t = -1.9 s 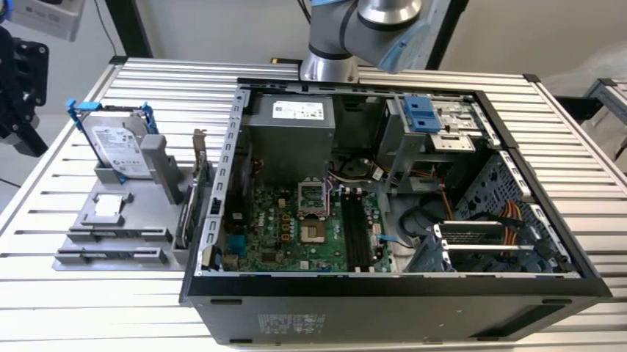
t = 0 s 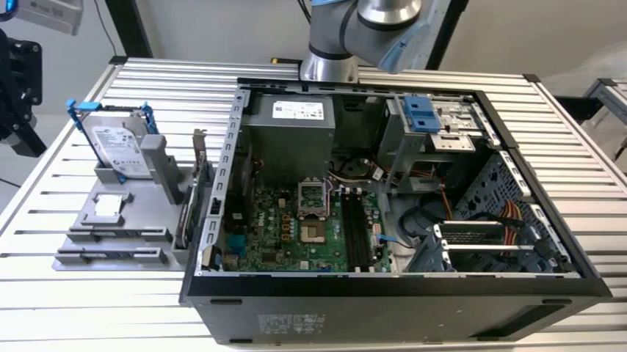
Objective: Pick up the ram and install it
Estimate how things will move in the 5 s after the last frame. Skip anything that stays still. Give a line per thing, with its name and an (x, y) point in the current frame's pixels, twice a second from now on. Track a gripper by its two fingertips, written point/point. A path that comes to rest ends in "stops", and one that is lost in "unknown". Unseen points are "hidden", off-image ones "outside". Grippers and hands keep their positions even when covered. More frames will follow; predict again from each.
gripper: (35, 150)/(35, 150) (35, 150)/(35, 150) (34, 150)/(34, 150) (35, 150)/(35, 150) (35, 150)/(35, 150) (52, 113)/outside stops

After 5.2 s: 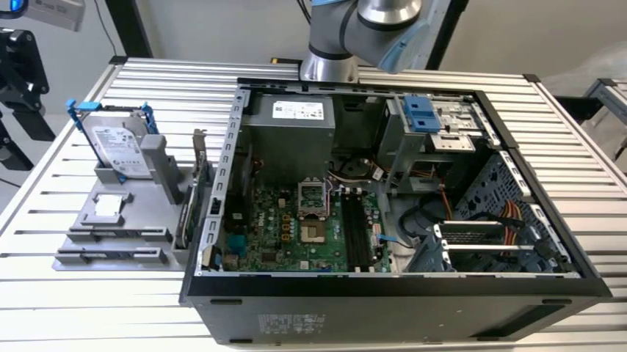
gripper: (50, 114)/(4, 175) (50, 115)/(5, 175) (49, 115)/(6, 176) (49, 115)/(7, 176) (49, 116)/(7, 177) (48, 116)/(8, 177) (48, 116)/(8, 177) (49, 117)/(9, 178) (50, 119)/(10, 179) (52, 121)/(13, 181) (54, 124)/(16, 184)

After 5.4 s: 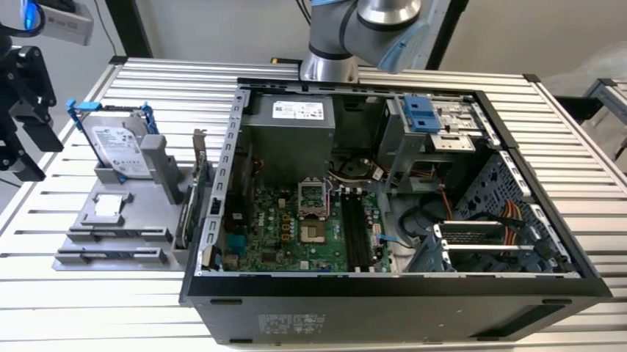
gripper: (56, 126)/(18, 186) (58, 129)/(20, 189) (59, 131)/(21, 191) (59, 132)/(21, 191) (60, 132)/(22, 192) (61, 134)/(23, 193) (62, 135)/(24, 195) (62, 136)/(26, 196) (63, 138)/(27, 197) stops

